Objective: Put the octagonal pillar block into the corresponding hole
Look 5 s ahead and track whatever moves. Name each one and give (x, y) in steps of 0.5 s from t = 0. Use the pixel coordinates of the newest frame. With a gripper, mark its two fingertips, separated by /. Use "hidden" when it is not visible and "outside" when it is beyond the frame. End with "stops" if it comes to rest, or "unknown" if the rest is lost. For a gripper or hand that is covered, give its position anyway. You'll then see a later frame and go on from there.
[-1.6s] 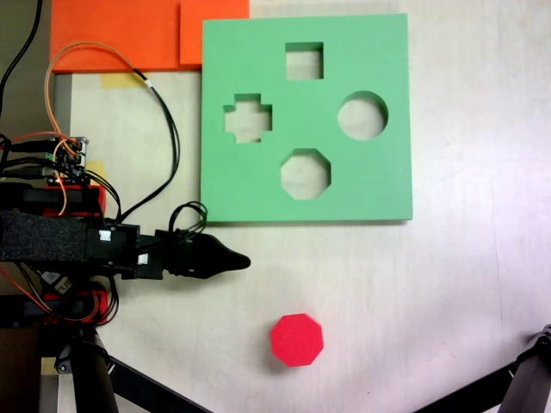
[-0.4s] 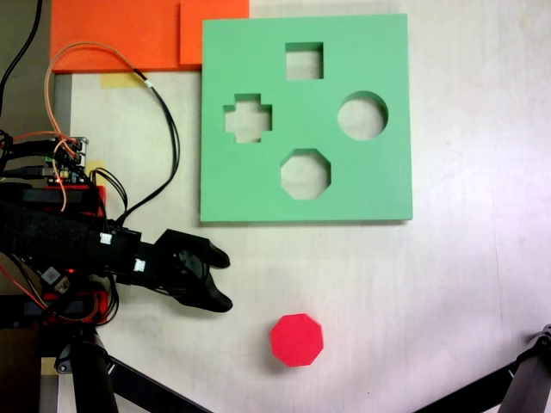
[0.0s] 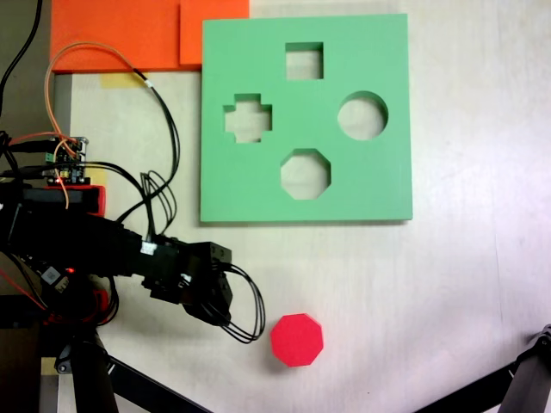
red octagonal block: (297, 340) (297, 340) (297, 340) (298, 339) (298, 314) (295, 252) (293, 191) (289, 169) (285, 175) (281, 181) (297, 171)
black robot gripper: (224, 277)/(219, 320) (261, 299)/(254, 362) (293, 317)/(284, 396) (299, 316)/(291, 384) (299, 290)/(294, 337) (295, 227)/(294, 275) (292, 163)/(293, 213) (287, 141)/(291, 193) (283, 147)/(288, 200) (278, 153)/(285, 207) (292, 140)/(305, 194)

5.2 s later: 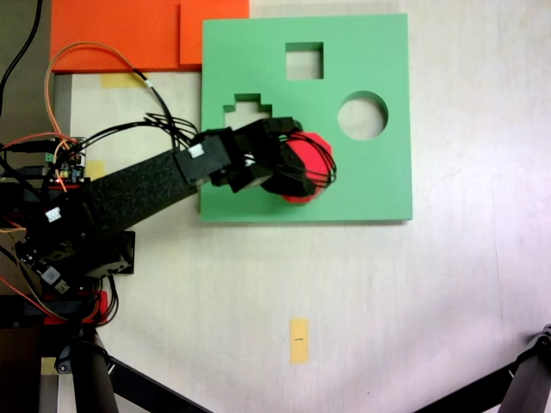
black robot gripper: (298, 134)/(313, 189) (299, 130)/(318, 185) (298, 127)/(320, 181) (294, 126)/(317, 180) (293, 128)/(314, 183) (297, 130)/(317, 186) (301, 129)/(322, 183) (302, 126)/(324, 181) (296, 133)/(315, 190) (293, 137)/(310, 204) (265, 151)/(280, 219)

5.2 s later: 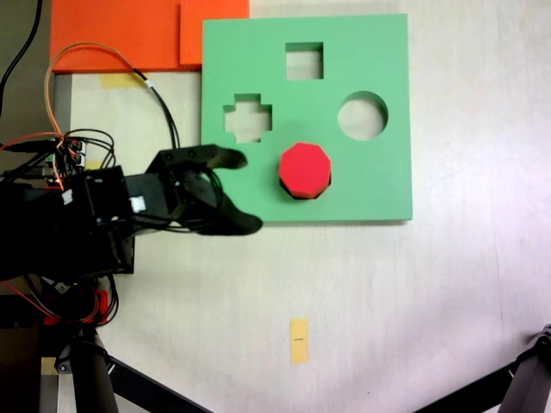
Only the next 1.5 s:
black robot gripper: (246, 160)/(262, 225) (258, 263)/(270, 303) (256, 265)/(259, 267) (248, 260)/(251, 261)

